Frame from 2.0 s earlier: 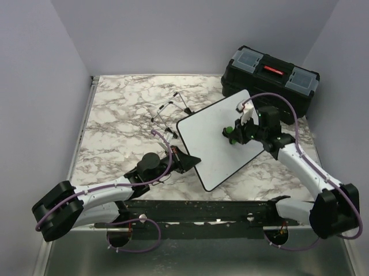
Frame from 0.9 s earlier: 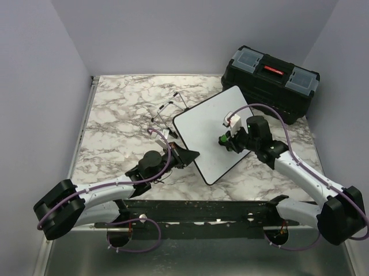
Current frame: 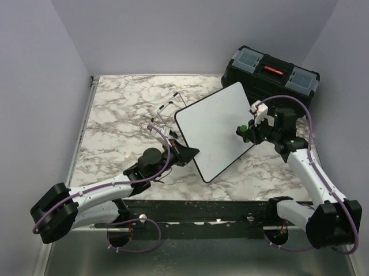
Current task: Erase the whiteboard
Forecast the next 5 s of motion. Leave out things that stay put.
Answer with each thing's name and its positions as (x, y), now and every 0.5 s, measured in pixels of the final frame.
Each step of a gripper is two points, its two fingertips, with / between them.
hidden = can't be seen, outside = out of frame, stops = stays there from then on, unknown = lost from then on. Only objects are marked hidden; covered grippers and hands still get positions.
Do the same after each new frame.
whiteboard: (218, 131) (220, 129) (219, 127) (216, 126) (224, 131) (225, 133) (225, 133) (226, 133) (224, 131) (223, 131) (220, 132)
green eraser: (243, 133) (213, 154) (213, 151) (225, 125) (215, 110) (239, 105) (221, 130) (211, 152) (219, 155) (233, 150) (244, 139)
robot's right gripper: (243, 133)/(244, 132) (213, 154)/(214, 152) (217, 147)/(218, 146) (225, 126)/(226, 126) (208, 106)/(209, 105) (243, 103)/(244, 102) (213, 141)/(213, 139) (215, 150)/(215, 149) (220, 153)/(221, 152) (223, 153)/(223, 152) (248, 135)/(249, 135)

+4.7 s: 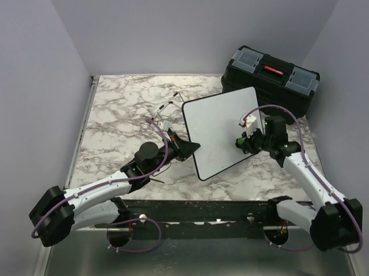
whiteboard: (223, 132) (218, 132) (210, 130) (194, 117) (184, 101) (182, 82) (189, 63) (186, 49) (187, 50) (181, 61) (174, 72)
green eraser: (242, 144) (245, 135) (248, 130) stops
robot's left gripper: (199, 143)/(199, 143) (193, 143)/(193, 143) (178, 134)/(178, 134) (165, 112)/(165, 112) (165, 88)/(165, 88) (167, 70)/(167, 70) (170, 51)/(170, 51) (167, 37)/(167, 37) (168, 39)/(168, 39) (160, 55)/(160, 55) (147, 69)/(147, 69)
robot's right gripper: (242, 145)/(242, 144) (247, 126)/(248, 125) (248, 129)/(249, 129) stops

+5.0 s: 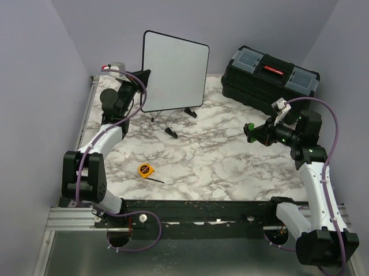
whiteboard: (174, 72) (172, 78) (171, 84) (170, 88) (171, 89) (167, 92) (164, 93) stops
robot's left gripper: (147, 69)/(147, 69) (145, 81)/(145, 81) (144, 94)/(144, 94) (146, 100)/(146, 100) (148, 107)/(148, 107) (147, 112)/(148, 112) (144, 114)/(147, 114) (144, 114)/(146, 115) (142, 116)/(146, 117) (139, 114)/(145, 116) (135, 112)/(143, 114)

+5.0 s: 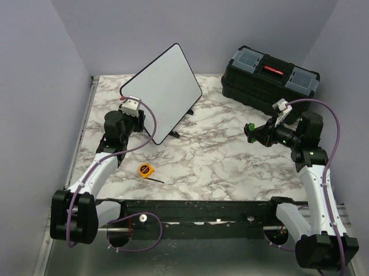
green eraser: (250, 132) (250, 132) (250, 132) (250, 133) (250, 133) (249, 134) (249, 134) (252, 136) (256, 139) (255, 141) (252, 142)
robot's left gripper: (135, 112)/(143, 114) (134, 114)/(143, 117) (136, 116)/(146, 120) (133, 119)/(148, 126) (128, 117)/(147, 124) (121, 119)/(142, 123) (111, 127)/(133, 128) (122, 141)/(143, 144) (120, 144)/(142, 148) stops
robot's right gripper: (250, 131)/(250, 131) (250, 131)/(250, 131) (250, 131)/(250, 131) (249, 132)/(250, 131) (249, 132)/(250, 131) (249, 132)/(250, 131) (249, 133)/(250, 132) (252, 135)/(253, 135) (256, 138)/(256, 138) (255, 141)/(256, 140) (249, 145)/(261, 140)

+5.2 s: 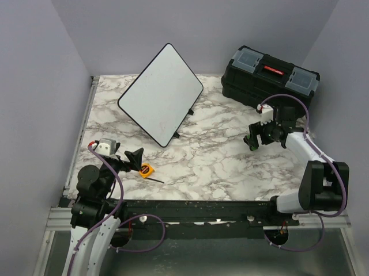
green eraser: (251, 143) (250, 145) (240, 154) stops
robot's left gripper: (121, 143)/(142, 148) (121, 145)/(142, 149) (127, 146)/(147, 151) (132, 143)/(149, 146) (101, 127)/(122, 122) (101, 130)/(123, 126) (109, 136)/(130, 134) (116, 135)/(136, 135) stops
robot's right gripper: (249, 142)/(262, 136) (248, 143)/(262, 138) (245, 147)/(256, 140) (249, 129)/(264, 122) (267, 103)/(289, 101) (270, 103)/(292, 104) (250, 129)/(266, 123) (244, 134)/(258, 124) (247, 129)/(262, 121) stops

